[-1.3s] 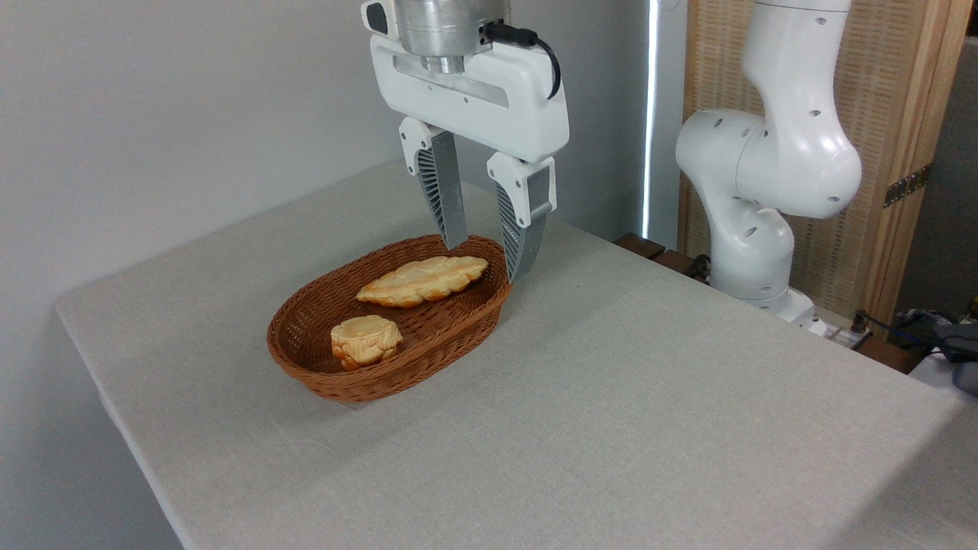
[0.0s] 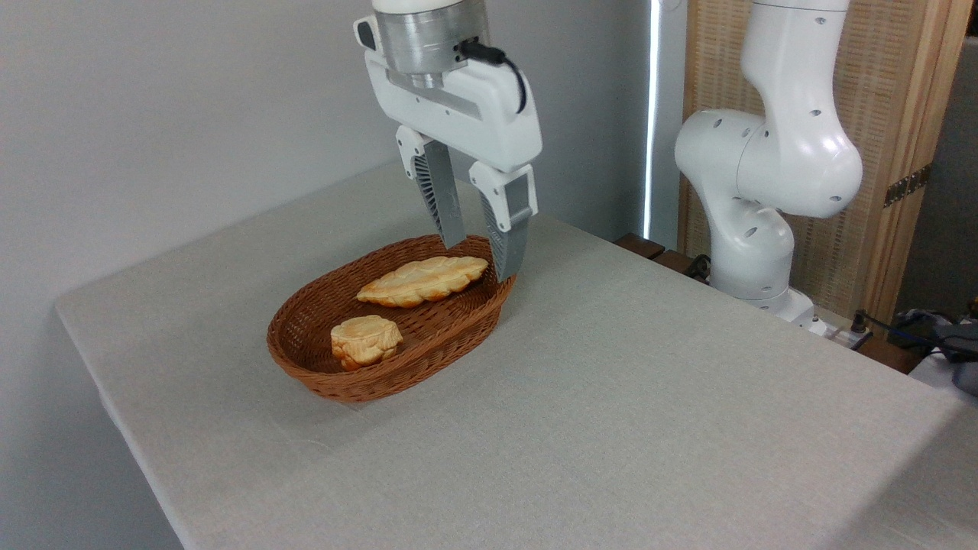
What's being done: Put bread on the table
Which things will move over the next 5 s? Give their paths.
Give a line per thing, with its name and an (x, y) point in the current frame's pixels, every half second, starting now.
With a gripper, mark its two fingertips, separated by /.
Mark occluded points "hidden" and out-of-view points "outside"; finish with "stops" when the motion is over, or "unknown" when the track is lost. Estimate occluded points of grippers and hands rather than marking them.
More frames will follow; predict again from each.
long golden bread loaf: (423, 281) (423, 281) (423, 281) (421, 280) (419, 279) (419, 278) (419, 280) (410, 269) (416, 278) (447, 323) (478, 368)
robot gripper: (452, 246)/(504, 281) (426, 260)/(462, 293) (427, 264)/(454, 295) (422, 272)/(444, 302) (414, 280)/(434, 309) (417, 282)/(434, 306) (420, 284)/(432, 298) (416, 268)/(424, 277) (421, 263)/(430, 272) (443, 281)/(460, 294) (465, 299)/(489, 316)

